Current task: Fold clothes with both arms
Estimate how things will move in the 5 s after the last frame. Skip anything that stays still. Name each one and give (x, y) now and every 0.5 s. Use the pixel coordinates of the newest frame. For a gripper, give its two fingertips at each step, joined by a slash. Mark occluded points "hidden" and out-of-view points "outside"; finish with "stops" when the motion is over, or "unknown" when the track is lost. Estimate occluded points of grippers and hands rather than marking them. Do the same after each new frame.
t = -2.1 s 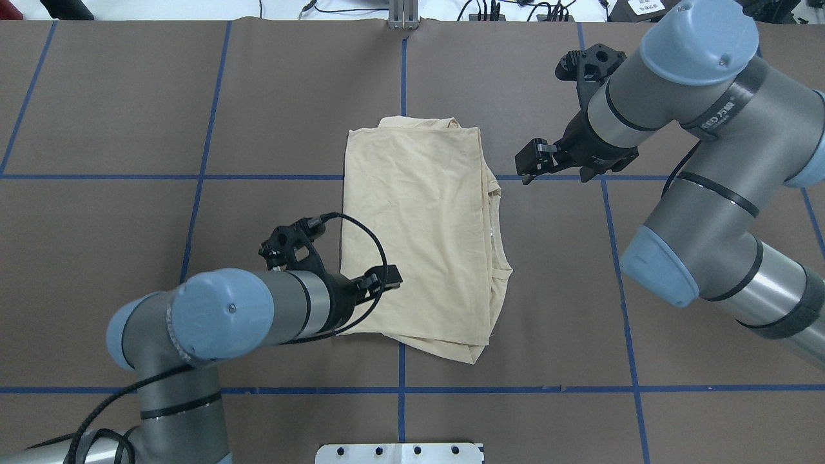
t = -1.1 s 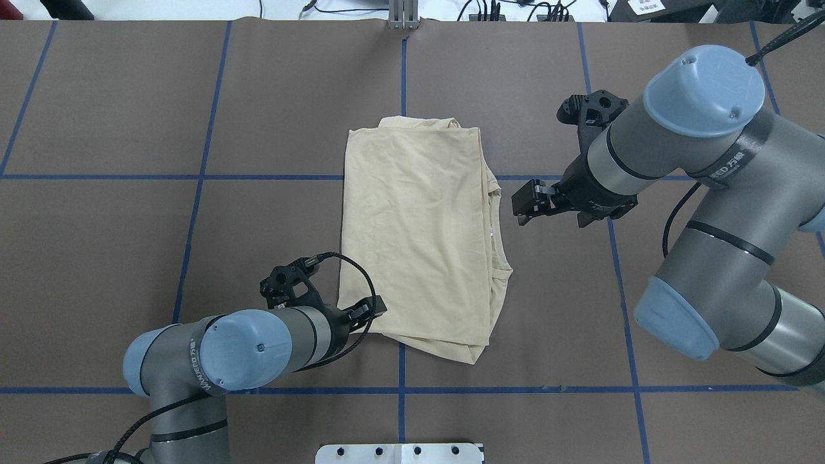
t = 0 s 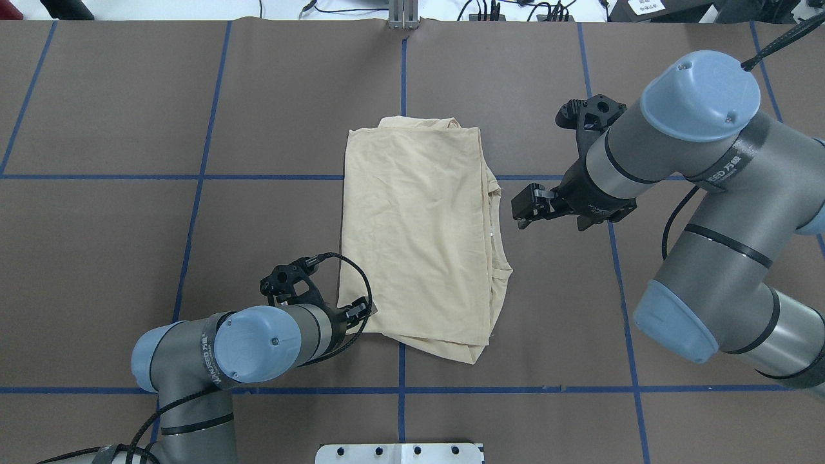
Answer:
robot's left gripper: (332, 329)/(367, 310) (348, 323)/(358, 317) (353, 320)/(354, 319) stops
robot's right gripper: (522, 224)/(576, 225) (523, 225)/(578, 226) (523, 226)/(578, 227) (493, 248)/(548, 260) (456, 284)/(504, 312) (460, 292)/(502, 323) (451, 304)/(493, 334) (450, 311)/(492, 340) (454, 319)/(495, 347) (455, 327)/(494, 353) (459, 329)/(494, 353)

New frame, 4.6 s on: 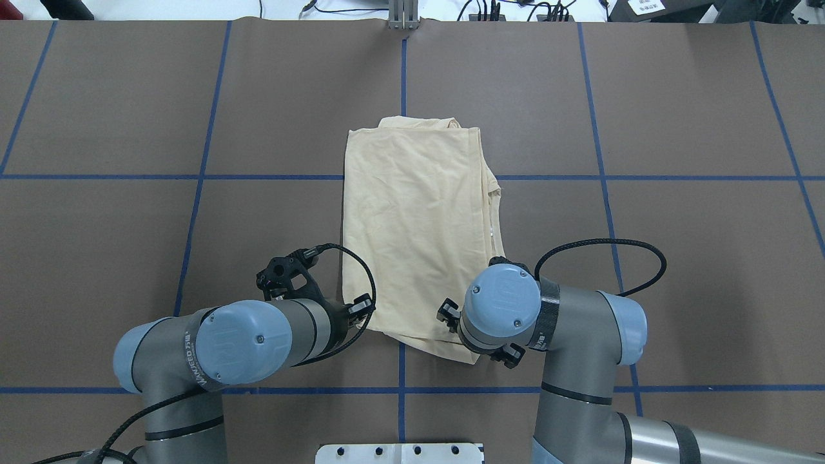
cream shirt: (421, 237) (422, 237) (423, 238) (423, 238) (422, 251) (422, 270) (421, 282) (421, 258) (424, 237) (422, 231) (419, 225)
robot's left gripper: (357, 316)/(358, 316) (357, 316)/(358, 316) (356, 316)/(357, 316) (356, 316)/(357, 316) (359, 322)/(360, 321) (368, 377)/(369, 376) (373, 387)/(374, 387) (352, 295)/(354, 295) (348, 230)/(349, 230) (351, 196)/(352, 196) (348, 183)/(349, 182)
robot's right gripper: (455, 327)/(494, 354) (460, 330)/(493, 353) (472, 334)/(481, 340) (476, 335)/(478, 336) (482, 343)/(484, 344) (484, 375)/(486, 376) (482, 362)/(484, 363) (490, 293)/(492, 294) (491, 219)/(493, 221) (462, 190)/(464, 191) (464, 181)/(466, 182)

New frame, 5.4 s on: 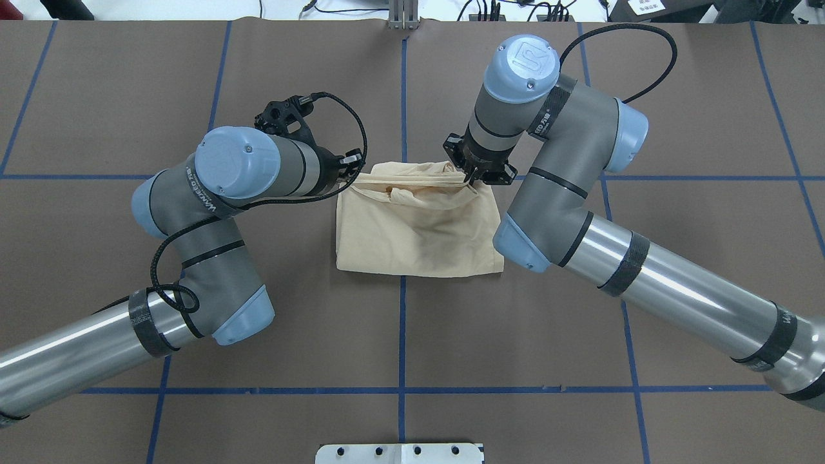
robot's left gripper: (349, 175)/(350, 175) (352, 173)/(353, 172) (342, 173)/(360, 164) (296, 165)/(339, 146) (261, 157)/(307, 141) (248, 159)/(295, 143) (243, 155)/(290, 139) (242, 154)/(288, 138) stops
robot's right gripper: (469, 180)/(471, 181) (465, 177)/(467, 179) (453, 162)/(473, 174) (424, 154)/(466, 178) (402, 209)/(449, 222) (390, 224)/(437, 227) (386, 209)/(431, 211) (388, 168)/(432, 170) (374, 125)/(419, 124) (367, 161)/(414, 161) (378, 187)/(424, 187)

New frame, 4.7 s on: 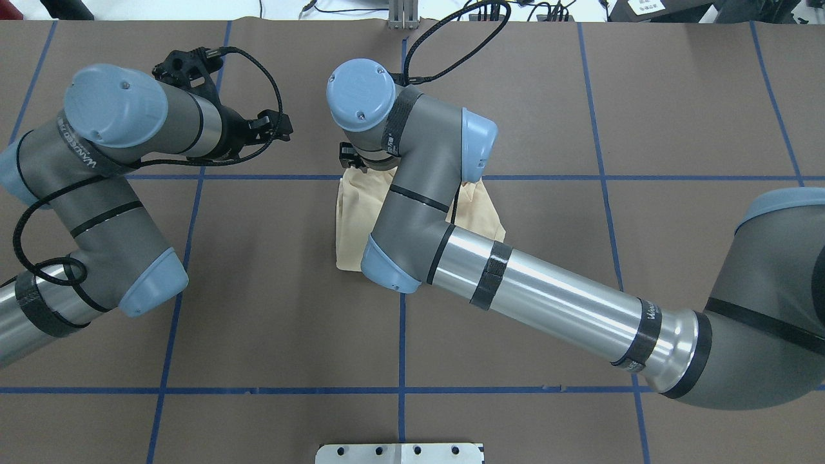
robot's left gripper: (238, 152)/(285, 136) (237, 150)/(283, 134) (235, 147)/(281, 131) (235, 147)/(281, 131) (233, 147)/(280, 130) (226, 143)/(273, 127) (224, 140)/(270, 124) (224, 140)/(271, 124) (224, 140)/(270, 124) (222, 138)/(269, 122) (218, 134)/(266, 119)
robot's right gripper: (371, 178)/(418, 178) (380, 193)/(425, 193) (379, 200)/(424, 201) (388, 181)/(431, 182) (388, 155)/(430, 153) (382, 137)/(425, 133) (393, 152)/(439, 150) (414, 169)/(458, 167) (414, 165)/(457, 163) (416, 141)/(459, 139) (445, 95)/(492, 95)

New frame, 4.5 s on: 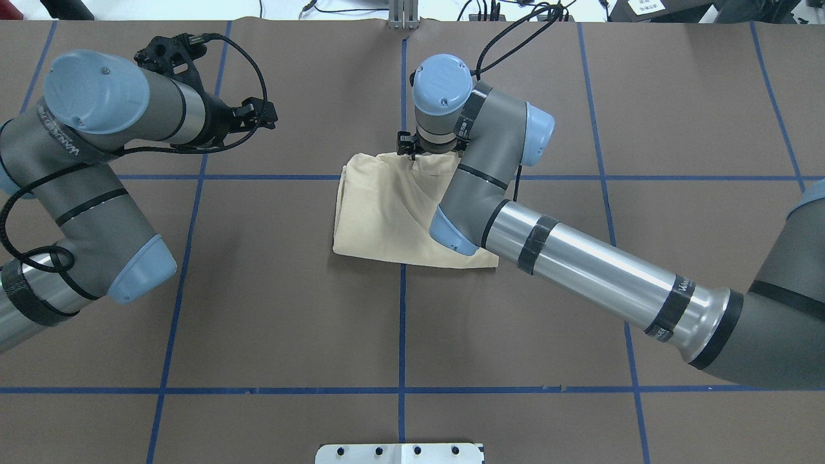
robot's left gripper: (223, 138)/(269, 123) (221, 135)/(268, 119) (135, 114)/(187, 112) (14, 76)/(73, 85) outside outside outside outside outside stops
robot's right gripper: (416, 145)/(459, 143) (437, 97)/(484, 97) (553, 85)/(604, 81) (716, 92)/(765, 78) outside outside outside outside outside outside outside

